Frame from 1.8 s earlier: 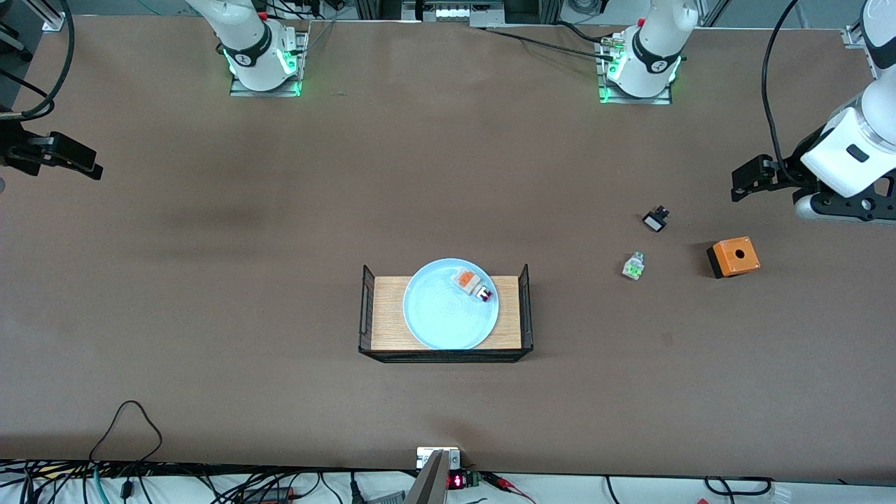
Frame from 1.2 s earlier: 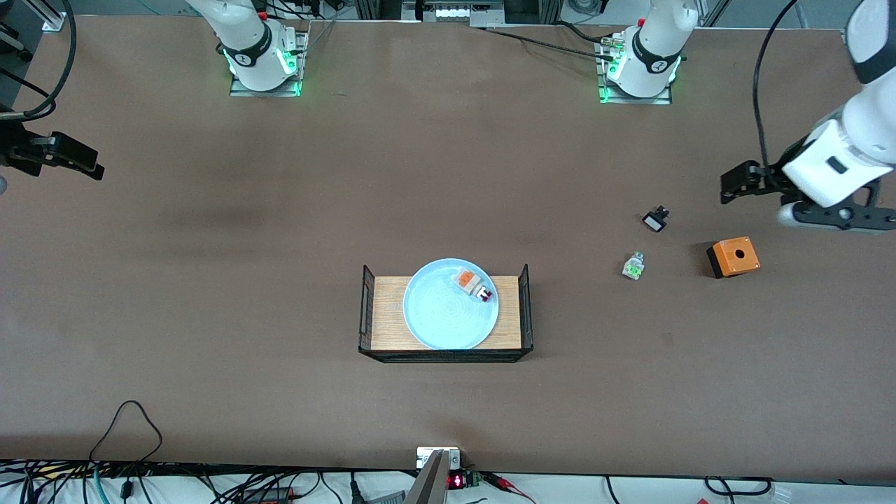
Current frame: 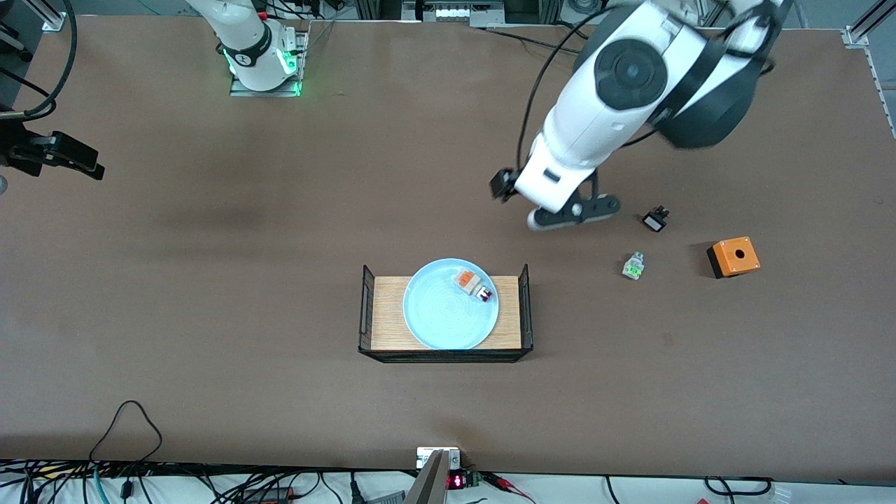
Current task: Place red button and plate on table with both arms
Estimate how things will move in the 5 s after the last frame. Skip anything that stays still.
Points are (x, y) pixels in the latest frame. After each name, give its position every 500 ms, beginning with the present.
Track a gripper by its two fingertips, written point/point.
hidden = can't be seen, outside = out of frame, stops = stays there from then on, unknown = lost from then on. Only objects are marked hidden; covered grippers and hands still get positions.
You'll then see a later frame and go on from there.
robot's left gripper: (503, 198)/(551, 189) (472, 265)/(514, 250) (468, 280)/(508, 264) (457, 282)/(495, 266) (458, 286)/(495, 268) (458, 299)/(494, 280) (448, 304)/(484, 284) (447, 304)/(482, 284) (448, 303)/(480, 285) (452, 302)/(475, 289) (454, 301)/(473, 291)

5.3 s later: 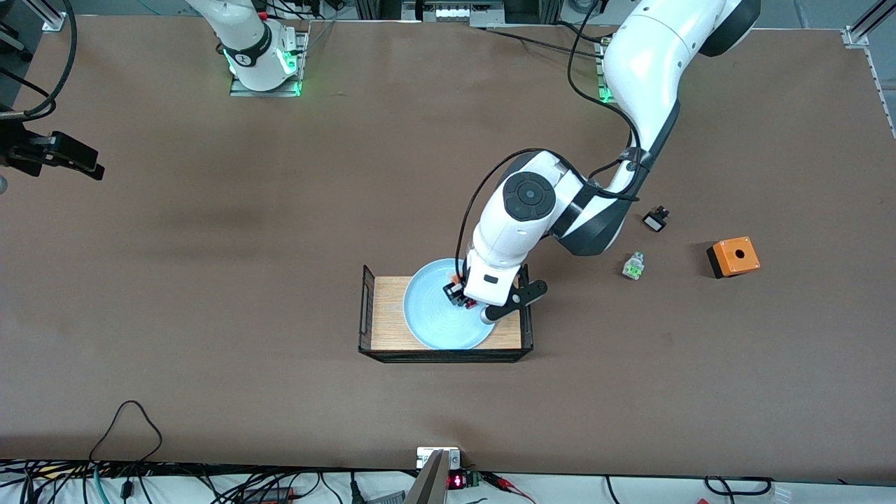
red button with white and orange body: (465, 290) (462, 288) (462, 287) (463, 276) (479, 263) (524, 247) (596, 245) (681, 257) (714, 262) (703, 273) (701, 266)
robot's left gripper: (456, 302)/(473, 293) (457, 299)/(469, 293) (458, 297)/(470, 291) (462, 286)/(475, 280) (472, 273)/(485, 266) (520, 259)/(535, 253) (597, 266)/(613, 260) (677, 276)/(693, 271) (711, 277)/(727, 274) (696, 289)/(711, 286) (693, 279)/(707, 279)
robot's right gripper: (41, 171)/(99, 175) (41, 171)/(99, 175) (41, 171)/(99, 175) (41, 171)/(99, 175) (41, 171)/(99, 175) (62, 173)/(120, 174) (94, 172)/(148, 167) (127, 169)/(179, 164) (197, 175)/(250, 171) (235, 198)/(289, 192) (258, 217)/(310, 216)

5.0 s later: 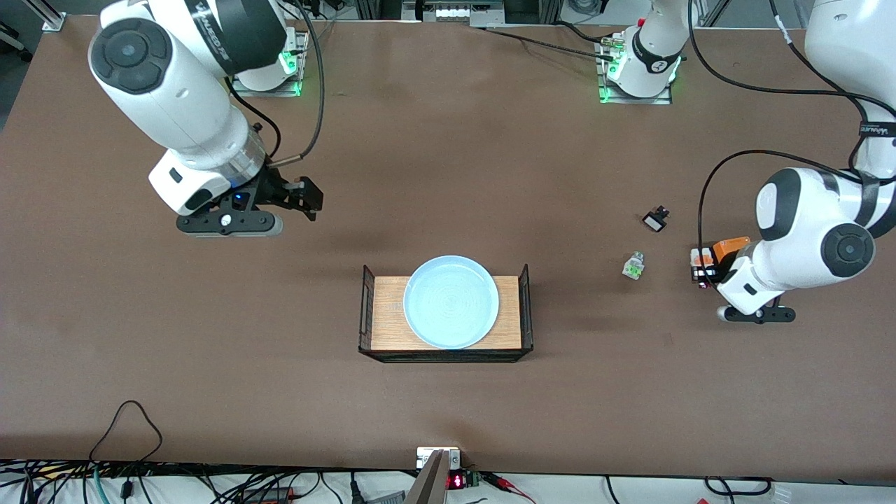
robot's left gripper: (694, 280)/(708, 280) (693, 274)/(705, 275) (690, 273)/(701, 273) (684, 272)/(698, 273) (695, 276)/(733, 278) (717, 271)/(766, 277) (705, 258)/(759, 258) (734, 258)/(786, 257) (733, 255)/(785, 256) (741, 255)/(795, 256) (750, 256)/(804, 256)
robot's right gripper: (257, 216)/(309, 215) (287, 221)/(336, 230) (329, 230)/(371, 251) (362, 237)/(398, 264) (383, 252)/(417, 279) (386, 266)/(419, 292) (386, 269)/(418, 294) (392, 273)/(424, 297) (401, 274)/(431, 296) (404, 277)/(423, 292) (408, 280)/(412, 283)

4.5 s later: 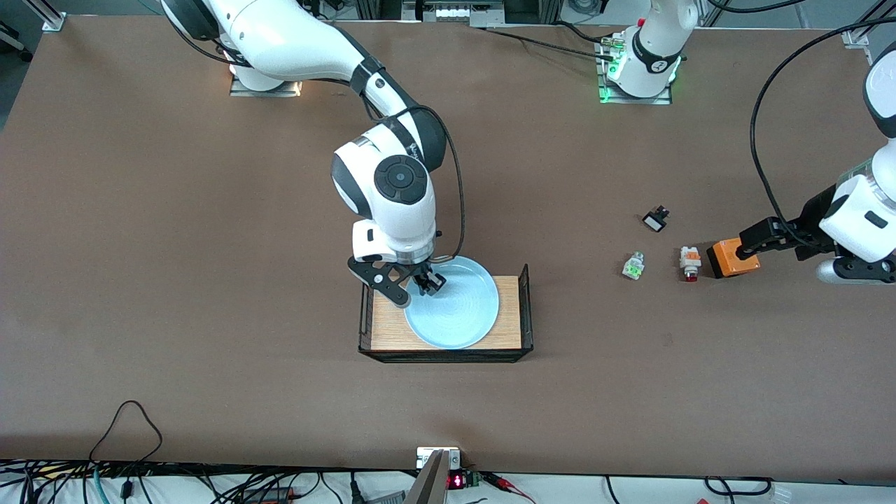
light blue plate: (451, 302) (447, 302) (444, 301) (441, 289) (439, 277) (427, 256) (380, 234) (296, 231) (226, 223) (198, 242) (181, 264)
robot's left gripper: (740, 255)/(794, 256) (750, 256)/(804, 256) (749, 250)/(806, 249) (757, 238)/(814, 236) (753, 232)/(809, 230) stops
robot's right gripper: (403, 277)/(424, 292) (407, 280)/(412, 283) (408, 278)/(409, 279) (405, 266)/(407, 267) (404, 249)/(405, 250) (389, 225)/(390, 226) (337, 208)/(338, 209) (237, 219)/(239, 219) (153, 219)/(155, 219) (117, 238)/(119, 238) (126, 274)/(128, 274)

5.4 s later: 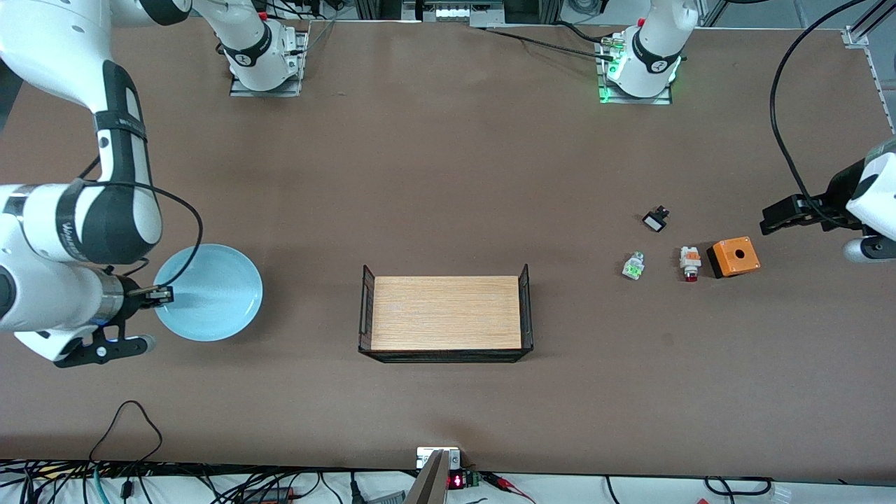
light blue plate: (207, 293) (237, 295) (250, 306) (259, 317) (266, 329) stops
robot's left gripper: (763, 230)/(819, 226) (771, 230)/(827, 226) (760, 229)/(813, 227) (764, 230)/(817, 226) (759, 232)/(812, 229) (758, 226)/(809, 222) (763, 226)/(814, 222) (763, 226)/(814, 222) (766, 225)/(817, 221) (779, 225)/(829, 219) (774, 215)/(829, 213)
robot's right gripper: (156, 300)/(157, 300) (191, 305)/(192, 305) (207, 309)/(208, 309) (221, 332)/(222, 332) (223, 337)/(228, 336) (213, 339)/(240, 334) (169, 329)/(216, 319) (128, 285)/(182, 275) (113, 255)/(171, 243) (111, 225)/(169, 218) (116, 199)/(171, 201)

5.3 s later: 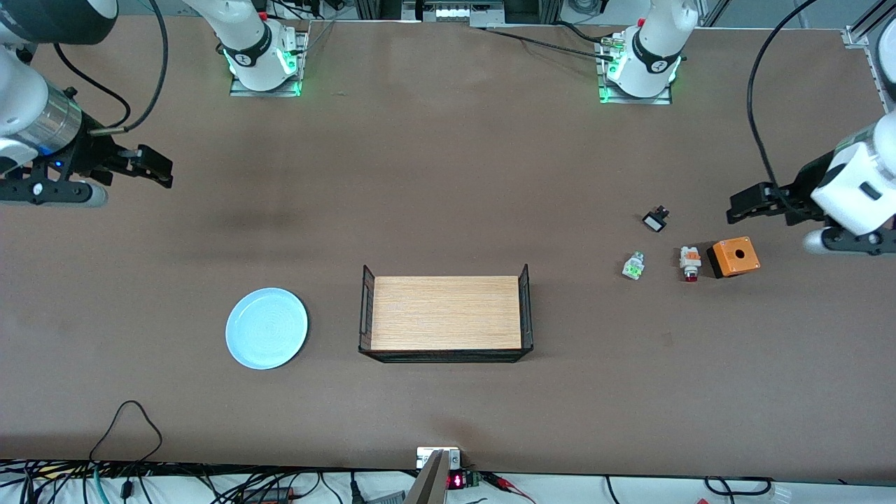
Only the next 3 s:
robot's right gripper: (112, 181)/(167, 184) (104, 163)/(160, 168) (104, 142)/(159, 143) (79, 146)/(134, 143) (71, 148)/(129, 144) (47, 154)/(108, 153) (56, 145)/(116, 144)

